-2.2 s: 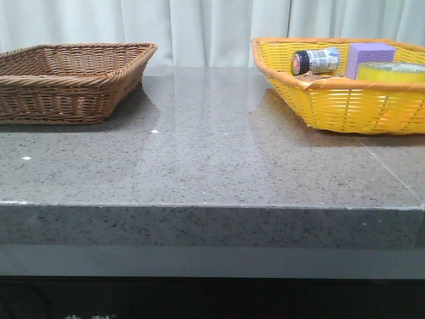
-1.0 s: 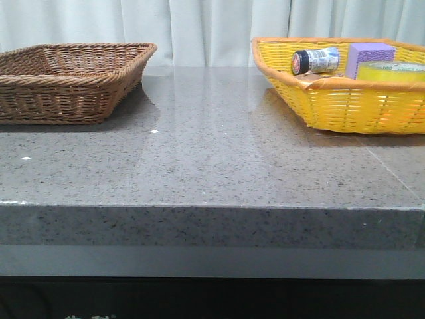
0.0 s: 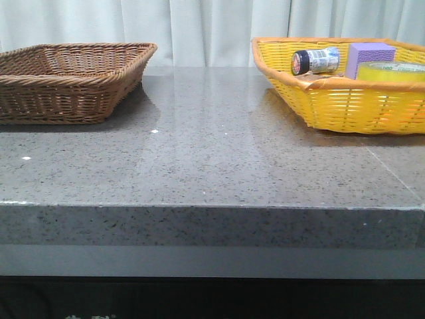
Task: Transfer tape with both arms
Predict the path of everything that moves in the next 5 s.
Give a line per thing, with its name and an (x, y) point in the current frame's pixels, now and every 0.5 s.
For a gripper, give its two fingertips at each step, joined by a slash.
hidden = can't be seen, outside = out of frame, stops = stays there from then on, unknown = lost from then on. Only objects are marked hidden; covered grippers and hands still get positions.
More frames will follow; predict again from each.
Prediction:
yellow tape roll: (395, 82) (395, 82) (395, 82) (395, 82) (395, 82) (395, 82) (400, 83) (407, 67) (409, 31) hidden (227, 22)
robot's right gripper: outside outside outside outside (409, 19)/outside (373, 40)/(406, 44) (356, 79)/(388, 82) (361, 88)/(377, 89) (363, 11)/(378, 13) outside (167, 23)/(177, 21)

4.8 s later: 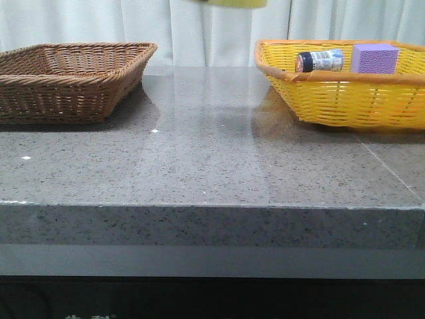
yellow tape roll: (234, 1) (215, 62) (201, 109) stops
robot's left gripper: outside outside outside outside outside outside outside outside outside/(153, 12) (192, 71)/(198, 87) (196, 117)/(201, 133)
robot's right gripper: outside (173, 104)/(180, 98) (181, 129)/(192, 114) outside outside outside outside stops

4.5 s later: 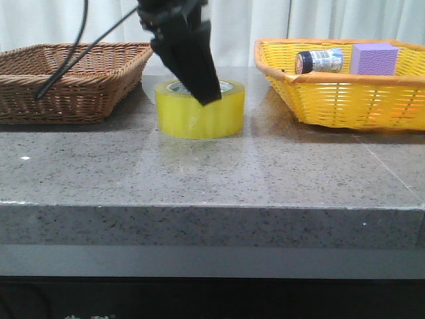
yellow tape roll: (201, 109) (198, 108) (195, 108) hidden hidden hidden (51, 59) (56, 70) (57, 74) stops
robot's left gripper: (193, 71)/(198, 87) (196, 117)/(201, 133) (198, 124)/(200, 130) (197, 71)/(200, 77) outside outside (73, 52)/(85, 52) (71, 67)/(96, 67) (65, 47)/(94, 46) outside outside

